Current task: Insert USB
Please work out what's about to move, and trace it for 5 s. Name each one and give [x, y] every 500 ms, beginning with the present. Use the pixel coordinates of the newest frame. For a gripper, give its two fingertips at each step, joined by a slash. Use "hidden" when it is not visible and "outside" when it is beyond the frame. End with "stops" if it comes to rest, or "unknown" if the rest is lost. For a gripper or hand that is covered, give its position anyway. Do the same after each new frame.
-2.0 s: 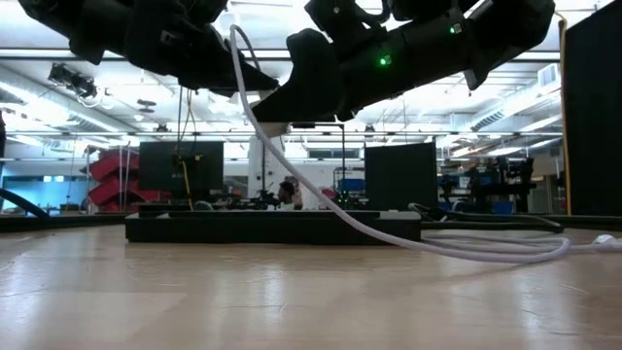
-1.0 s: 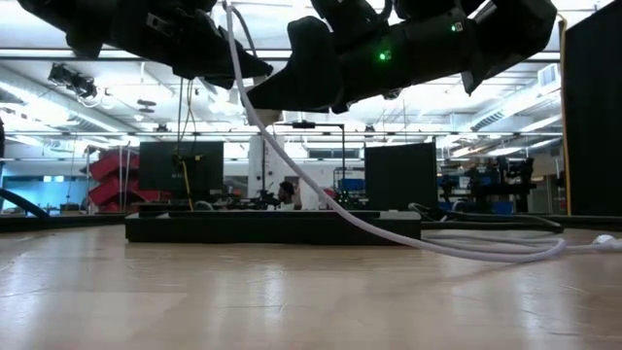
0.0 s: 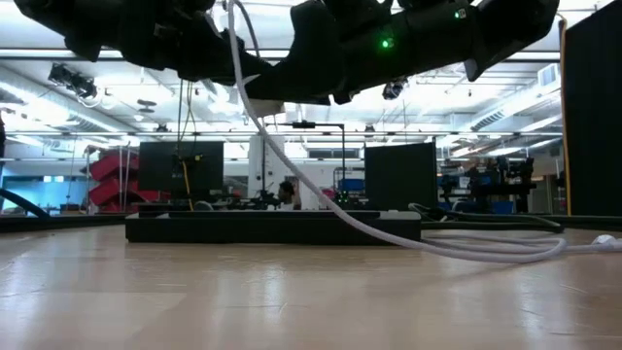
white USB charger: [264, 94] [263, 93] [264, 85] [258, 45] [259, 49] [255, 42] [253, 37] [254, 40] [256, 44] [256, 48] [252, 55]
lavender braided USB cable: [382, 235] [383, 223] [381, 234] [384, 204] [382, 212] [384, 202] [385, 194] [385, 194] [384, 200] [383, 208] [380, 215]
robot's left gripper: [276, 72]/[272, 70] [278, 53]/[270, 48] [239, 13]/[227, 4] [241, 61]/[231, 53] [256, 78]/[244, 70] [262, 56]/[235, 32] [280, 50]/[263, 30] [279, 57]/[268, 47] [278, 54]/[271, 47] [277, 70]/[271, 64] [275, 78]/[268, 73]
robot's right gripper: [250, 88]/[258, 90] [250, 88]/[258, 90] [249, 78]/[256, 81] [243, 34]/[250, 41] [245, 42]/[253, 47] [243, 34]/[251, 40] [239, 19]/[245, 28] [239, 20]/[246, 28] [240, 23]/[250, 33] [252, 17]/[268, 25] [250, 43]/[259, 48]

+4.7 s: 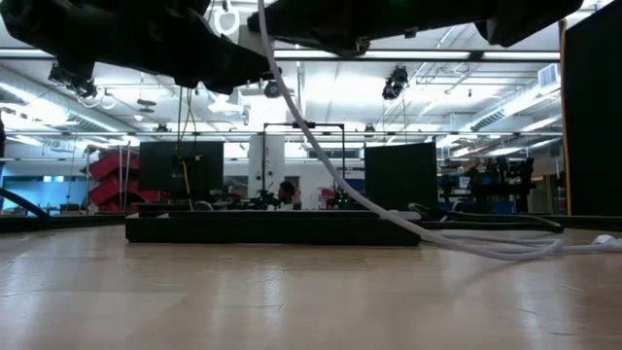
white USB charger: [256, 49] [250, 60] [246, 67] [253, 60] [261, 86] [262, 84] [259, 39] [257, 37] [255, 38] [253, 38] [242, 32]
lavender braided USB cable: [383, 212] [377, 218] [375, 225] [378, 220] [384, 228] [385, 227] [385, 204] [385, 200] [385, 197] [384, 198] [378, 202]
robot's left gripper: [277, 70]/[271, 64] [274, 78]/[268, 73] [271, 90]/[263, 86] [278, 81]/[270, 75] [285, 103]/[278, 100] [288, 100]/[279, 94] [272, 36]/[251, 17] [276, 34]/[259, 14] [277, 38]/[262, 19] [275, 39]/[266, 29] [257, 31]/[249, 20]
robot's right gripper: [254, 26]/[267, 32] [250, 43]/[255, 46] [260, 43]/[266, 47] [251, 32]/[263, 53] [246, 64]/[255, 76] [249, 62]/[256, 68] [245, 12]/[252, 21] [245, 6]/[252, 17] [243, 9]/[250, 21] [243, 18]/[251, 29] [309, 38]/[316, 46]

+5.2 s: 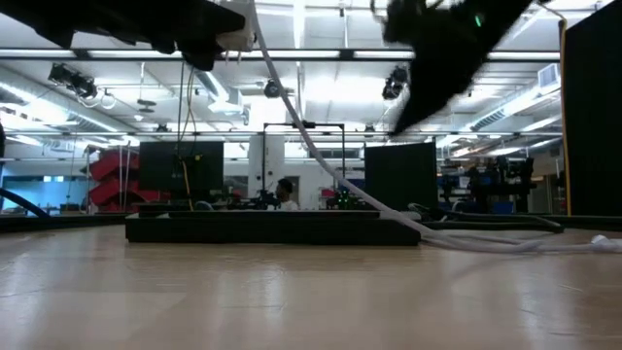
white USB charger: [234, 28] [241, 45] [242, 45] [242, 45] [241, 46] [242, 45] [245, 42] [241, 71] [236, 113] [239, 159] [251, 156]
black power strip: [273, 227] [273, 227] [267, 227] [263, 227] [259, 227] [256, 227] [256, 227] [255, 227] [254, 227] [254, 227] [266, 227]
lavender braided USB cable: [374, 203] [376, 223] [376, 221] [376, 221] [376, 221] [377, 219] [378, 212] [384, 229] [394, 244] [415, 261] [420, 260]
robot's left gripper: [253, 33]/[245, 23] [257, 51]/[250, 42] [258, 51]/[251, 43] [258, 52]/[251, 44] [258, 52]/[251, 44] [258, 57]/[251, 50] [262, 48]/[256, 40] [248, 84]/[241, 76] [247, 111]/[239, 102] [258, 170]/[251, 163] [258, 174]/[252, 168]
robot's right gripper: [391, 136]/[393, 137] [431, 234]/[424, 228] [409, 214]/[405, 211] [402, 212]/[399, 210] [402, 212]/[398, 210] [397, 235]/[393, 232] [395, 231]/[395, 230] [396, 231]/[395, 231] [392, 230]/[392, 230] [392, 230]/[392, 230] [413, 235]/[413, 235]

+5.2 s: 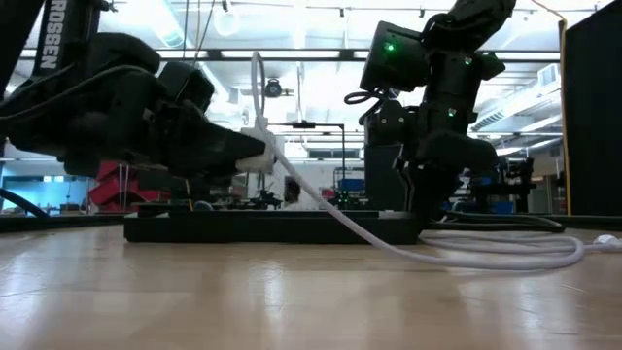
white USB charger: [257, 150] [271, 172] [279, 173] [283, 173] [276, 170] [283, 158] [301, 143] [317, 147] [331, 165] [334, 173] [331, 173]
black power strip: [271, 227] [287, 227] [289, 227] [284, 227] [281, 227] [298, 227] [328, 227] [337, 227] [345, 227] stops
lavender braided USB cable: [421, 258] [450, 262] [459, 256] [462, 256] [456, 257] [459, 251] [468, 241] [479, 237] [490, 233] stops
robot's left gripper: [273, 157]/[266, 150] [287, 186]/[281, 181] [293, 182]/[289, 178] [302, 175]/[299, 171] [284, 178]/[281, 173] [290, 172]/[286, 167] [323, 141]/[320, 134] [324, 144]/[321, 137] [341, 158]/[341, 153] [344, 180]/[344, 175] [334, 180]/[333, 175]
robot's right gripper: [414, 235]/[414, 235] [428, 239]/[428, 239] [429, 240]/[429, 240] [424, 239]/[424, 239] [422, 239]/[422, 239] [428, 239]/[428, 239] [470, 243]/[470, 243] [487, 238]/[487, 238] [479, 236]/[479, 236] [474, 236]/[474, 236] [473, 236]/[473, 236]

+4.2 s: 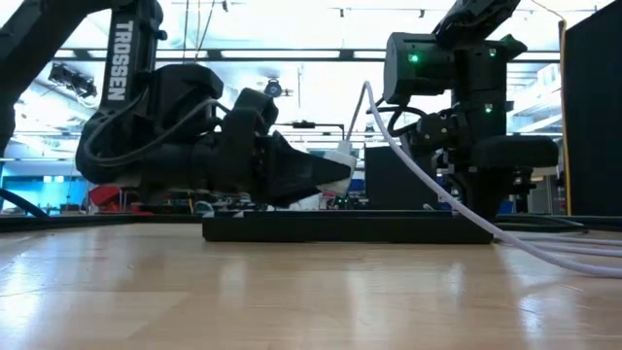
white USB charger: [336, 172] [333, 173] [329, 173] [322, 176] [311, 180] [306, 181] [304, 182] [302, 182] stops
black power strip: [348, 227] [344, 227] [341, 227] [335, 227] [331, 227] stops
lavender braided USB cable: [495, 231] [493, 231] [491, 231] [486, 232] [476, 239] [470, 241] [468, 241] [466, 240] stops
robot's left gripper: [347, 178]/[347, 172] [343, 180]/[343, 175] [338, 176]/[337, 171] [334, 185]/[334, 181] [318, 199]/[317, 194] [314, 211]/[312, 207] [305, 220]/[302, 217] [303, 225]/[299, 225] [306, 204]/[299, 197] [311, 186]/[303, 176] [320, 172]/[315, 164]
robot's right gripper: [477, 236]/[477, 236] [474, 236]/[474, 236] [469, 236]/[469, 236] [468, 236]/[468, 236] [466, 236]/[466, 236] [467, 236]/[467, 236] [465, 236]/[465, 236] stops

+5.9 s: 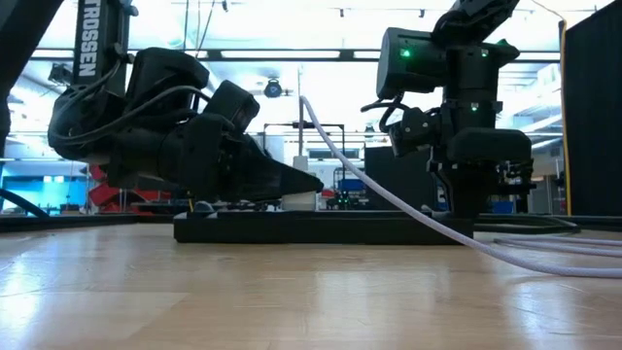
robot's left gripper: [313, 212]/[310, 212] [310, 220]/[307, 221] [315, 192]/[314, 182] [295, 133]/[284, 110] [217, 72]/[199, 44] [228, 51]/[218, 31] [228, 52]/[221, 37] [228, 54]/[227, 51] [196, 21]/[196, 20] [178, 31]/[178, 30] [174, 44]/[174, 43]
robot's right gripper: [459, 236]/[459, 236] [459, 237]/[459, 236] [459, 237]/[459, 236] [459, 237]/[459, 236] [459, 237]/[459, 236] [482, 231]/[476, 228] [473, 149]/[469, 151] [419, 21]/[418, 25] [464, 16]/[464, 16] [485, 5]/[485, 5] [494, 64]/[493, 64]

